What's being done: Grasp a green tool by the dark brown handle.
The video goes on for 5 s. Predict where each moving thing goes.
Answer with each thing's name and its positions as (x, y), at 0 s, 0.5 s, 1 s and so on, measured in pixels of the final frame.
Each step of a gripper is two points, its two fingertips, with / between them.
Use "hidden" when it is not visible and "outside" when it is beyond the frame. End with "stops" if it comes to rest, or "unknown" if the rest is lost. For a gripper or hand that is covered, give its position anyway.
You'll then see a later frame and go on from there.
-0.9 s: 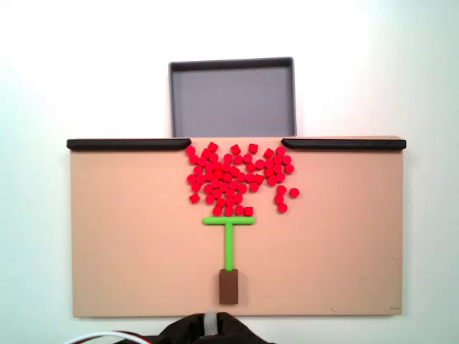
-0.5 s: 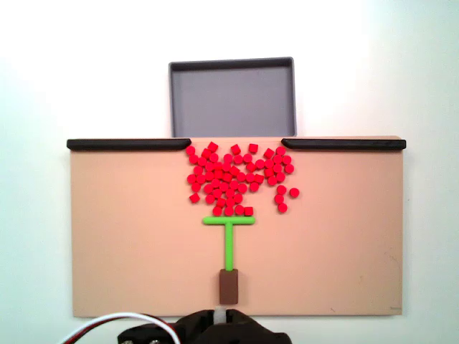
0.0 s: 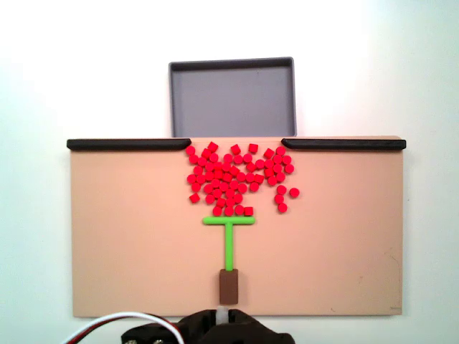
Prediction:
gripper: (218, 310)/(227, 310) (218, 312)/(227, 312) (226, 305)/(235, 305) (233, 298)/(242, 297) (217, 295)/(246, 294) (197, 295)/(248, 293) (212, 290)/(252, 289) (221, 287)/(242, 286) (223, 285)/(243, 284) (219, 288)/(239, 288) (219, 286)/(241, 285)

